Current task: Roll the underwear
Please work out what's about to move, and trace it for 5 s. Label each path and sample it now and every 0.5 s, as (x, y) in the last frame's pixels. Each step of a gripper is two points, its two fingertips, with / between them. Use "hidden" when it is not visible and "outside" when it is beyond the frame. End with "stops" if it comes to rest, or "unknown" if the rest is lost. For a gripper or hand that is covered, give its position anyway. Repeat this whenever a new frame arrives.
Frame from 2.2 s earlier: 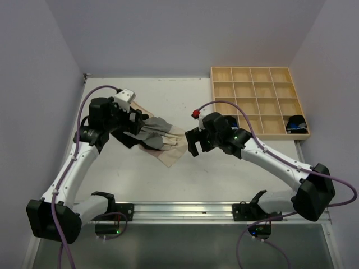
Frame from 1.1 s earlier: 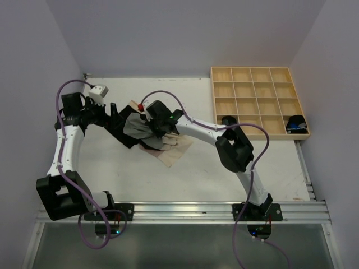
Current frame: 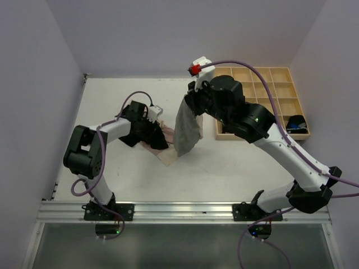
grey underwear with beige waistband: (188, 127) (180, 130) (178, 139) (173, 138) (173, 138) (175, 137) (175, 140) (174, 145) (172, 142) (170, 138) (170, 138)
black underwear with beige waistband: (138, 128) (130, 108) (120, 101) (120, 104) stops
pink underwear with beige waistband: (163, 143) (154, 117) (148, 105) (150, 109) stops
robot's left gripper: (144, 132)/(152, 138) (135, 105)/(136, 105) (127, 107)/(137, 111) (130, 117)/(140, 125) (150, 134)/(157, 147) (157, 136)/(163, 148) (155, 132)/(155, 132) (144, 134)/(144, 134) (146, 131)/(146, 131) (134, 115)/(142, 122) (143, 139)/(146, 145)
robot's right gripper: (186, 96)/(186, 96) (182, 106)/(182, 106) (174, 113)/(174, 113) (169, 113)/(169, 113) (170, 112)/(170, 112) (170, 110)/(170, 110) (174, 112)/(174, 112) (189, 125)/(189, 125) (180, 117)/(180, 117) (185, 119)/(189, 118) (183, 150)/(183, 150)

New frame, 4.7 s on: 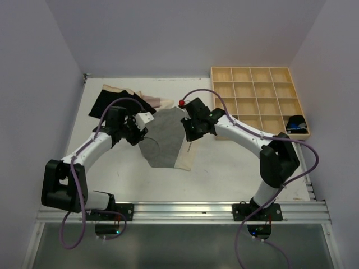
grey underwear with beige waistband: (170, 138) (170, 138) (170, 138) (170, 138) (170, 138) (170, 138) (168, 142) (168, 143) (167, 145) (165, 152) (165, 152)
robot's left gripper: (139, 132)/(143, 138) (144, 150)/(145, 156) (145, 165)/(144, 172) (152, 145)/(153, 153) (153, 157)/(153, 166) (155, 166)/(154, 167) (152, 171)/(150, 177) (154, 135)/(155, 142) (146, 145)/(147, 150) (144, 144)/(147, 151) (159, 108)/(161, 115)
robot's right gripper: (187, 140)/(188, 139) (185, 157)/(185, 157) (186, 156)/(187, 155) (183, 160)/(185, 159) (186, 168)/(187, 167) (185, 168)/(187, 167) (188, 169)/(190, 167) (180, 158)/(183, 157) (181, 163)/(183, 162) (183, 158)/(186, 156) (187, 120)/(190, 119)

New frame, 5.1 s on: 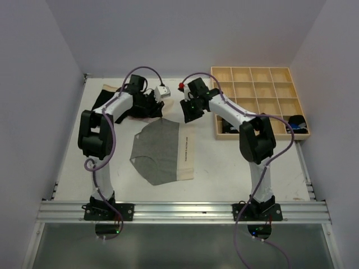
robot's left gripper: (160, 109)/(162, 116) (162, 114)/(164, 120) (163, 119)/(163, 120) (163, 119)/(164, 120) (163, 116)/(164, 121) (163, 115)/(165, 119) (164, 114)/(165, 119) (165, 119)/(165, 119) (164, 114)/(164, 114) (164, 113)/(165, 116) (165, 116)/(166, 120)
robot's right gripper: (186, 122)/(189, 120) (185, 128)/(190, 126) (187, 126)/(193, 123) (189, 123)/(195, 120) (188, 123)/(192, 121) (189, 124)/(190, 123) (189, 124)/(189, 124) (189, 124)/(189, 124) (189, 124)/(189, 124) (190, 126)/(190, 126) (191, 129)/(191, 129)

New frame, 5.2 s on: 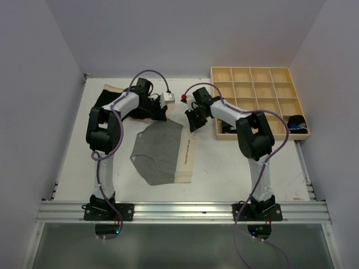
robot's left gripper: (166, 117)/(167, 120) (168, 119)/(169, 123) (169, 117)/(170, 121) (168, 122)/(168, 123) (168, 117)/(168, 119) (177, 121)/(176, 127) (179, 120)/(178, 126) (178, 121)/(177, 126) (177, 121)/(176, 127) (177, 121)/(176, 127) (170, 120)/(169, 125)
robot's right gripper: (191, 131)/(191, 131) (191, 130)/(191, 130) (191, 130)/(191, 130) (191, 131)/(191, 131) (191, 129)/(191, 129) (195, 136)/(195, 136) (197, 136)/(197, 136) (196, 137)/(196, 137) stops

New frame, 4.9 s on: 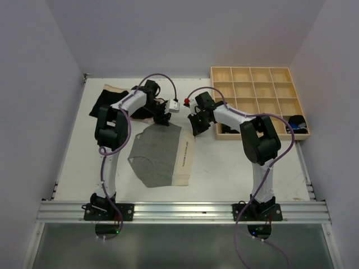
grey underwear with beige waistband: (163, 155) (163, 155) (163, 155) (163, 155) (163, 155) (163, 156) (164, 156) (167, 154) (171, 149) (171, 152) (171, 158)
robot's left gripper: (170, 120)/(169, 125) (169, 119)/(169, 125) (168, 119)/(167, 124) (168, 118)/(167, 124) (167, 118)/(167, 124) (168, 119)/(167, 125) (172, 120)/(171, 125) (173, 122)/(173, 125) (172, 120)/(172, 120) (166, 120)/(166, 120) (165, 144)/(165, 144)
robot's right gripper: (194, 135)/(194, 135) (194, 134)/(194, 134) (195, 130)/(195, 130) (192, 133)/(198, 130) (195, 133)/(195, 133) (199, 136)/(199, 136) (198, 133)/(198, 133) (198, 132)/(198, 132) (198, 118)/(198, 118) (198, 121)/(198, 121) (197, 139)/(197, 139)

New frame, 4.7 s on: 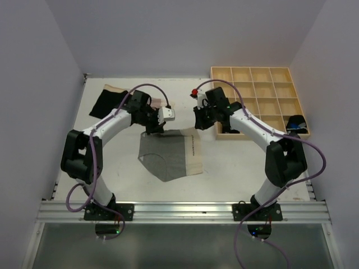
grey underwear with beige waistband: (171, 154) (171, 160) stops
robot's left gripper: (164, 132)/(164, 132) (166, 152)/(166, 152) (169, 165)/(169, 165) (169, 174)/(169, 175) (169, 155)/(170, 163) (155, 149)/(158, 154) (153, 152)/(156, 157) (153, 152)/(156, 157) (153, 151)/(156, 157) (154, 150)/(157, 157) (162, 166)/(162, 174)
robot's right gripper: (196, 127)/(196, 127) (200, 145)/(200, 145) (203, 153)/(203, 153) (203, 158)/(205, 157) (201, 160)/(202, 160) (196, 169)/(197, 169) (202, 170)/(202, 170) (198, 172)/(201, 171) (200, 171)/(200, 171) (201, 172)/(204, 171) (197, 165)/(200, 164)

